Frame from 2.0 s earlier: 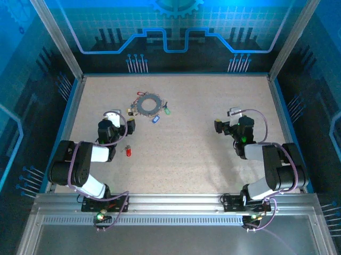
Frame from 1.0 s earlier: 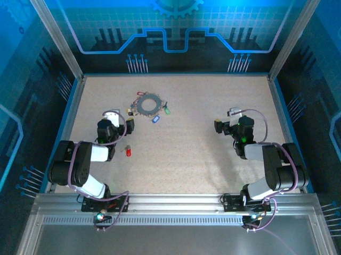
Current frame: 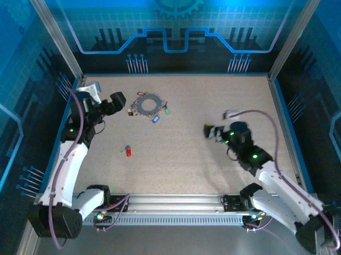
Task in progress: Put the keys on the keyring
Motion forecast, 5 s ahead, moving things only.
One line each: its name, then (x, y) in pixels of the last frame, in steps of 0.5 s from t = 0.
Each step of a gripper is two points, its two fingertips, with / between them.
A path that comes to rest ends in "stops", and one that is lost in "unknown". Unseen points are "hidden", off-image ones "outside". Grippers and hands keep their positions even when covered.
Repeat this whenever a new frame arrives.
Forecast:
key with red tag: (127, 151) (127, 151) (127, 151) (131, 152) (140, 155) (146, 158) stops
robot's left gripper: (105, 101)/(122, 95) (121, 127)/(138, 124) (124, 146)/(134, 143) (124, 148)/(132, 144) (132, 152)/(141, 148) (142, 159)/(150, 157) (139, 156)/(146, 154) (143, 156)/(149, 155) (141, 157)/(146, 156) stops
robot's right gripper: (209, 123)/(228, 122) (181, 149)/(198, 139) (181, 146)/(198, 137) (183, 144)/(201, 136) (185, 143)/(203, 136) (186, 142)/(205, 135) stops

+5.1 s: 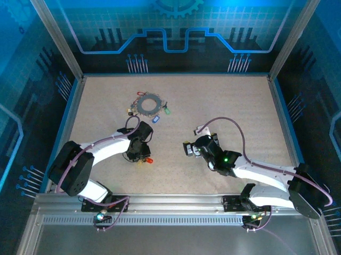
key with red tag: (147, 160) (147, 160) (146, 160) (146, 160) (145, 161) (145, 161) hidden hidden (127, 137) stops
robot's left gripper: (139, 158)/(145, 156) (140, 162)/(146, 159) (140, 161)/(144, 160) (140, 157)/(143, 156) (140, 158)/(143, 157) (142, 157)/(142, 157) (139, 138)/(139, 138) (121, 134)/(121, 134) (124, 134)/(124, 134) stops
robot's right gripper: (188, 142)/(206, 136) (188, 142)/(207, 136) (189, 142)/(208, 136) (190, 142)/(209, 136) (191, 141)/(210, 137) (194, 141)/(213, 137) (182, 136)/(198, 132) (155, 114)/(165, 112) (149, 112)/(154, 111) (148, 114)/(152, 113) (150, 116)/(151, 116)

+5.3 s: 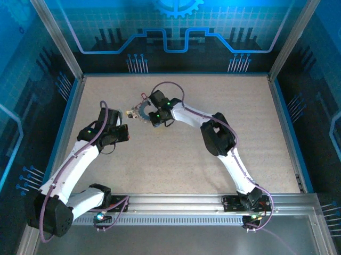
key with red tag: (127, 138) hidden hidden hidden hidden hidden hidden (133, 141) (140, 147) (137, 150) (135, 152)
large metal keyring with tagged keys: (149, 110) (167, 133) (174, 137) stops
robot's left gripper: (124, 133)/(124, 133) (124, 134)/(124, 134) (124, 134)/(124, 134) (124, 134)/(124, 134) (124, 134)/(124, 134) (124, 134)/(124, 134) (124, 134)/(125, 134) (127, 134)/(128, 134) (138, 147)/(139, 147) (138, 152)/(138, 152) (138, 149)/(138, 149)
robot's right gripper: (154, 121)/(155, 121) (177, 142)/(178, 141) (189, 151)/(192, 149) (186, 148)/(190, 146) (183, 147)/(183, 147) (181, 150)/(185, 148) (181, 149)/(185, 147) (181, 148)/(186, 145) (187, 140)/(192, 137) (193, 141)/(198, 138) (194, 142)/(199, 139)

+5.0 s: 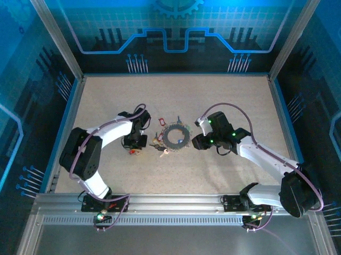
robot's left gripper: (138, 149)/(138, 149) (136, 146)/(139, 146) (134, 139)/(139, 140) (127, 143)/(137, 143) (129, 142)/(137, 142) (133, 141)/(140, 143) stops
robot's right gripper: (194, 142)/(199, 139) (195, 145)/(201, 142) (193, 144)/(197, 142) (185, 146)/(189, 144) (181, 150)/(185, 148) (183, 148)/(187, 145) (182, 149)/(185, 146) (184, 147)/(186, 144) (184, 146)/(186, 144) (184, 144)/(187, 142) (183, 146)/(187, 144)

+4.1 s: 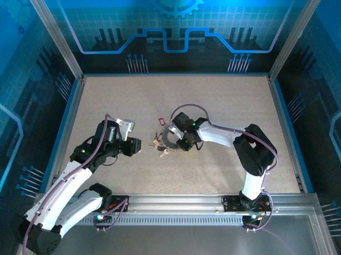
robot's right gripper: (183, 146)/(186, 143) (182, 144)/(185, 142) (182, 148)/(187, 146) (181, 150)/(187, 148) (182, 151)/(189, 148) (181, 149)/(188, 147) (181, 149)/(188, 146) (179, 148)/(187, 145) (178, 144)/(186, 142) stops

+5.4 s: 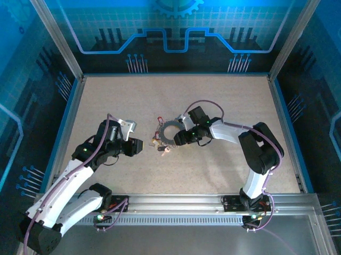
robot's right gripper: (175, 142)/(182, 140) (177, 140)/(185, 137) (176, 142)/(185, 139) (177, 142)/(185, 138) (176, 142)/(185, 140) (176, 141)/(182, 140) (175, 141)/(182, 140) (179, 143)/(183, 137) (185, 148)/(186, 139) (182, 149)/(182, 142) (180, 146)/(181, 140)

